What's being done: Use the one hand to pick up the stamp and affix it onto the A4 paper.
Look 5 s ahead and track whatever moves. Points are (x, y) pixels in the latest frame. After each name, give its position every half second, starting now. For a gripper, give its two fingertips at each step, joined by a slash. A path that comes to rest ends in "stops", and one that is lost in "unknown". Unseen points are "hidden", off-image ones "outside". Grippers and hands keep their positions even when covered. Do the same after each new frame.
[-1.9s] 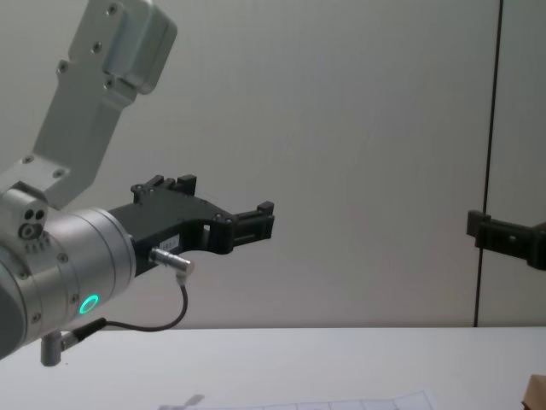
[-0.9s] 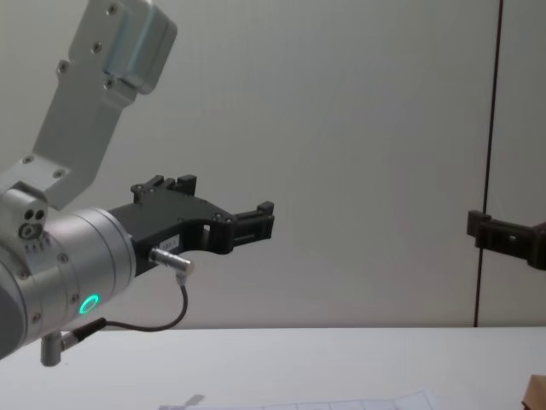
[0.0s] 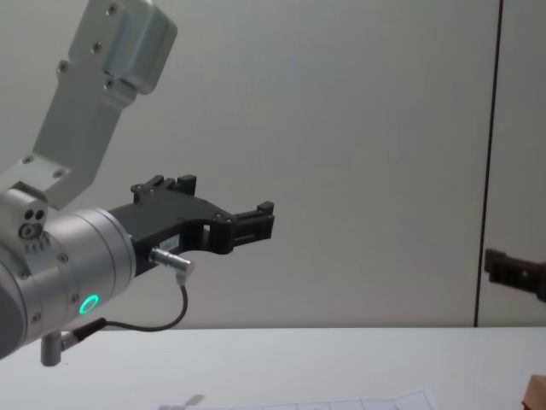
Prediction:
wooden stamp: (543, 401) (543, 401) (543, 401) (543, 401) (543, 401) (544, 400) (544, 385) (544, 382) (544, 391) (544, 400) (544, 408)
right gripper: (491, 261)/(544, 247) (493, 309)/(544, 296) (496, 345)/(544, 331) (506, 366)/(544, 353) (517, 387)/(544, 374) (539, 396)/(544, 390) (544, 379)/(544, 374) outside outside outside (539, 407)/(544, 401)

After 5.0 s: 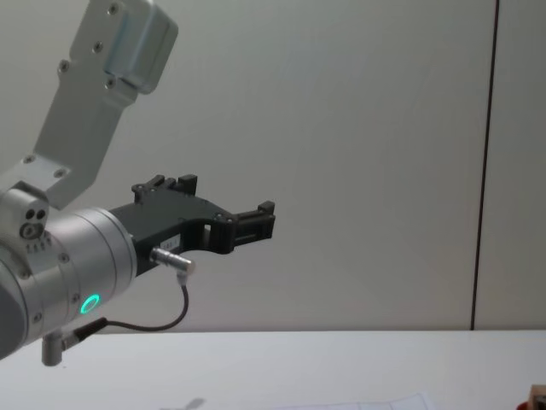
wooden stamp: (544, 408) (518, 353) (458, 350) (422, 405) (423, 408) hidden (426, 408) (435, 372) (480, 311) (524, 339) (534, 375)
right gripper: (539, 407)/(544, 401) (510, 347)/(532, 343) (452, 345)/(473, 340) (416, 402)/(439, 394) outside outside outside (428, 373)/(452, 366) (474, 309)/(496, 304) (517, 337)/(539, 332) (524, 371)/(543, 366)

